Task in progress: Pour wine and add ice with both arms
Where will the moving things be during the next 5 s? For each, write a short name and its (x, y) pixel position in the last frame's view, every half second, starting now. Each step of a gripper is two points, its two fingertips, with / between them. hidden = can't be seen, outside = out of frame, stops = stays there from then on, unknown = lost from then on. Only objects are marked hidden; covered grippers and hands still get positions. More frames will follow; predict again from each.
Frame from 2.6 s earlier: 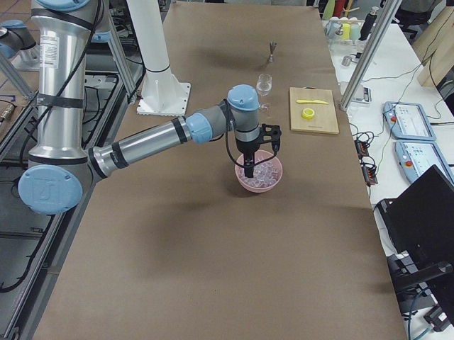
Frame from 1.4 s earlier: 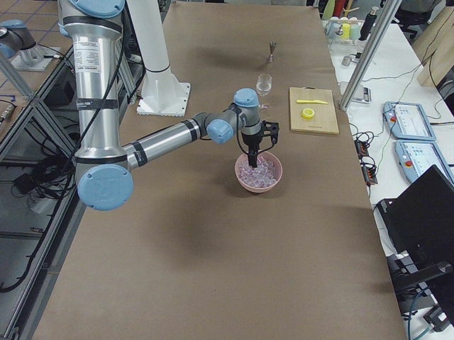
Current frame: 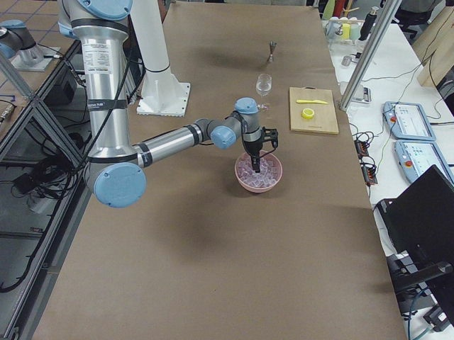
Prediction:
clear ice cube: (258, 173) (263, 143) (268, 114) (266, 93) (263, 77) (264, 77) (265, 78) (266, 79) (264, 86) hidden hidden
robot's right gripper: (258, 167)/(258, 172) (259, 155)/(260, 159) (269, 112)/(270, 116) (267, 85)/(267, 89) (263, 74)/(263, 78) (263, 71)/(262, 75) (266, 72)/(266, 76) (267, 69)/(266, 78) (269, 67)/(269, 81) (277, 87)/(278, 101) (277, 131)/(281, 146)

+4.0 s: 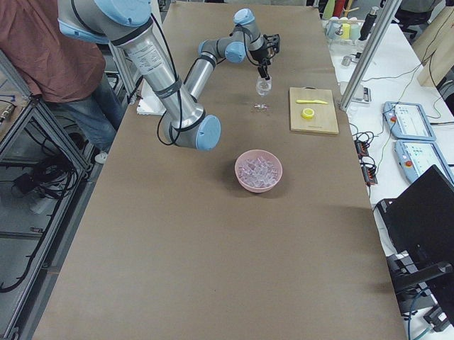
robot's right gripper: (269, 67)/(269, 80) (277, 86)/(277, 100) (277, 130)/(281, 145) (265, 175)/(270, 192) (247, 222)/(249, 242) (243, 232)/(242, 256) (244, 233)/(241, 260) (240, 235)/(237, 262) stops

